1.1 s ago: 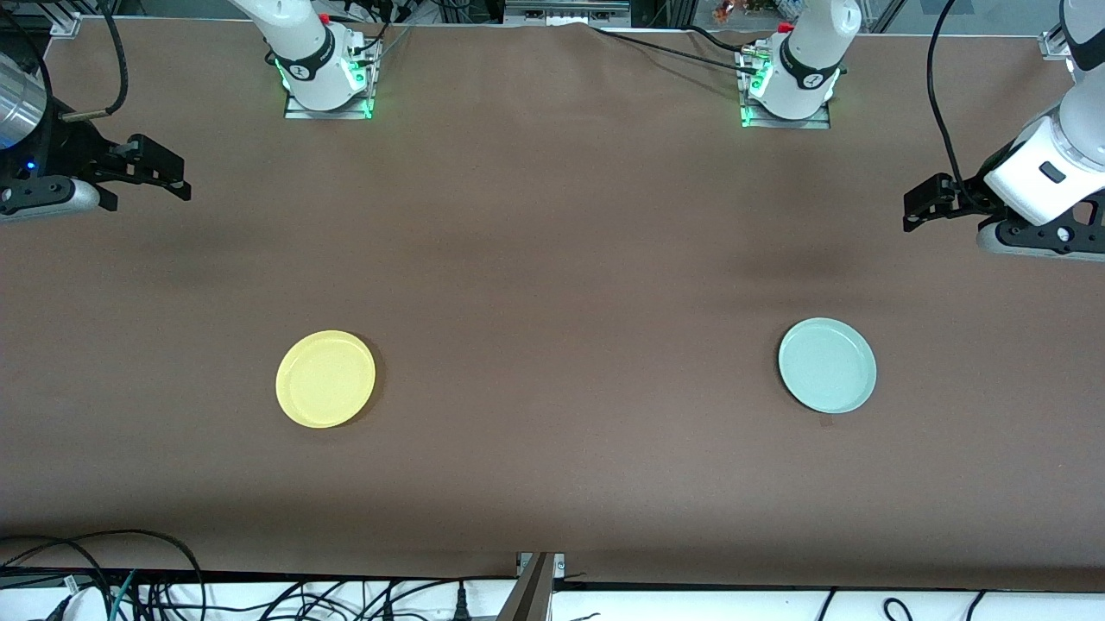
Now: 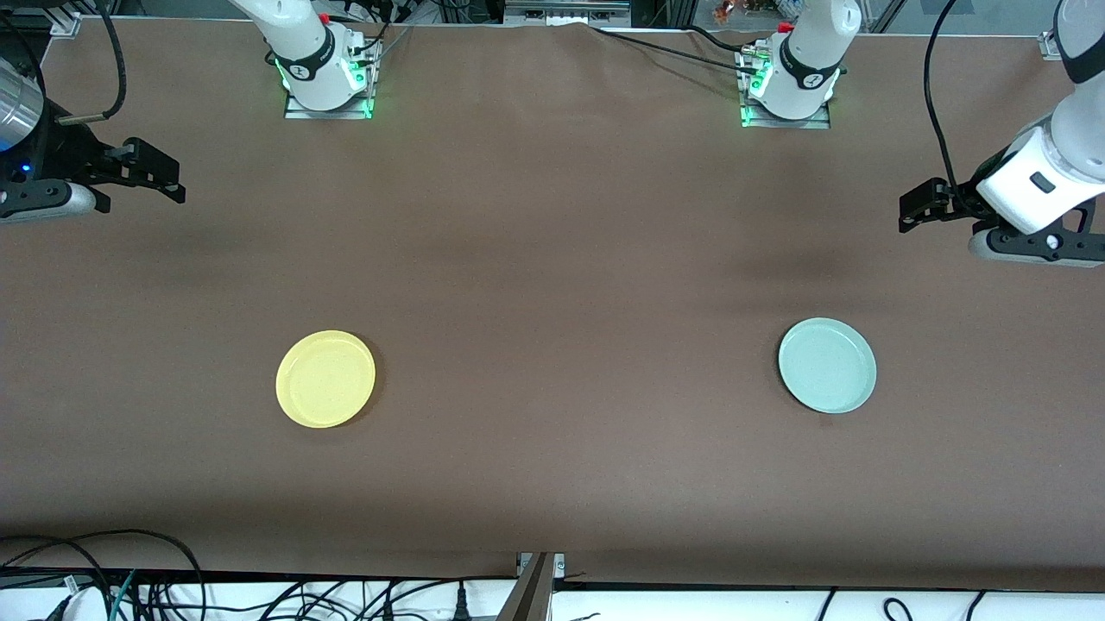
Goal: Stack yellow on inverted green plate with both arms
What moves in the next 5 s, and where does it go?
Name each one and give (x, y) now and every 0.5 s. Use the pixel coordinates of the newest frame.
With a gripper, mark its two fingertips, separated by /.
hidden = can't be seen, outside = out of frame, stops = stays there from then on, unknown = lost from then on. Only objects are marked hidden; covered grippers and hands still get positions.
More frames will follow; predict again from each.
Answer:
yellow plate: (326, 378) (326, 378) (326, 378) (326, 378) (326, 378) (326, 378) (326, 378) (318, 373) (300, 362) (281, 350) (259, 330)
pale green plate: (827, 366) (827, 366) (827, 366) (827, 366) (827, 366) (827, 366) (812, 361) (776, 346) (739, 329) (701, 312) (667, 303)
robot's left gripper: (903, 226)/(970, 232) (895, 290)/(951, 295) (865, 355)/(914, 372) (854, 376)/(898, 395) (862, 382)/(876, 390) (870, 388)/(872, 389) (868, 388)/(869, 389) (816, 369)/(818, 370) (737, 329)/(738, 329) (709, 303)/(709, 303) (657, 287)/(680, 286)
robot's right gripper: (111, 208)/(179, 199) (119, 216)/(186, 207) (180, 303)/(237, 296) (230, 366)/(279, 361) (251, 383)/(291, 378) (267, 382)/(287, 380) (273, 384)/(282, 383) (277, 386)/(279, 385) (264, 385)/(265, 385) (220, 356)/(222, 356) (181, 327)/(183, 327)

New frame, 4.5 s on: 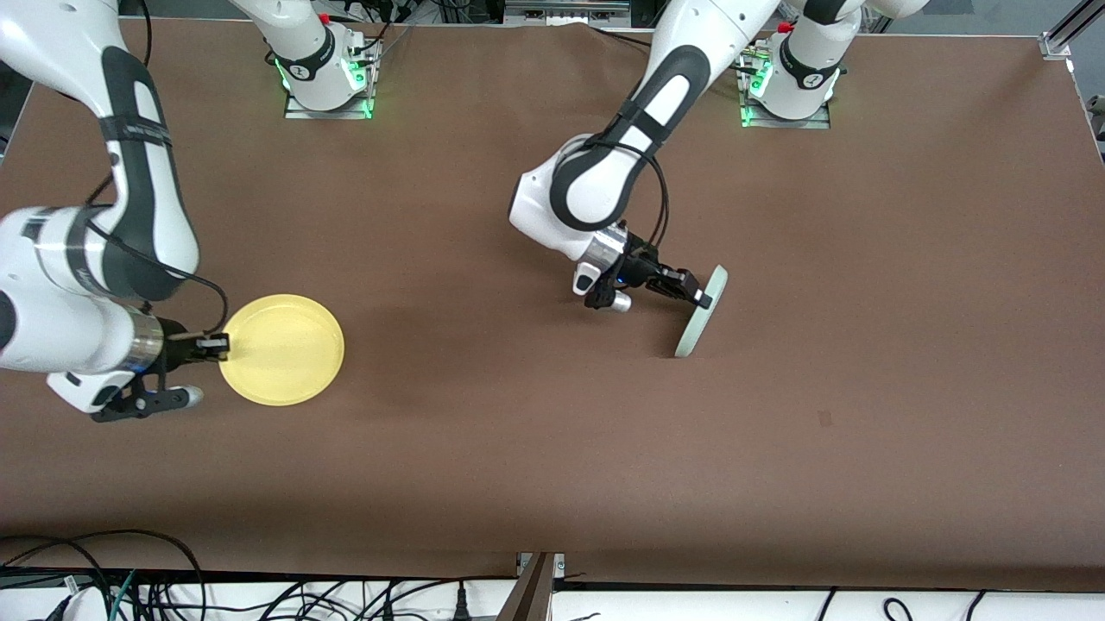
yellow plate: (281, 350) (259, 330) (245, 316) (256, 319) (313, 334) (477, 336) (590, 320) (618, 315) (646, 310) stops
pale green plate: (701, 312) (667, 303) (642, 303) (640, 317) stops
robot's left gripper: (709, 303)/(709, 303) (657, 287)/(680, 286) (607, 298)/(654, 295) (594, 328)/(642, 320) (684, 343)/(740, 343) (797, 317)/(863, 323) (895, 242)/(964, 245) (928, 236)/(995, 236) (929, 229)/(999, 230) (915, 227)/(986, 230) (914, 223)/(985, 226)
robot's right gripper: (220, 356)/(222, 356) (181, 327)/(183, 327) (178, 325)/(179, 325) (187, 326)/(188, 326) (238, 341)/(239, 341) (425, 343)/(426, 343) (573, 295)/(574, 295) (598, 285)/(599, 285) (597, 297)/(602, 298) (537, 315)/(576, 321) (350, 277)/(409, 287)

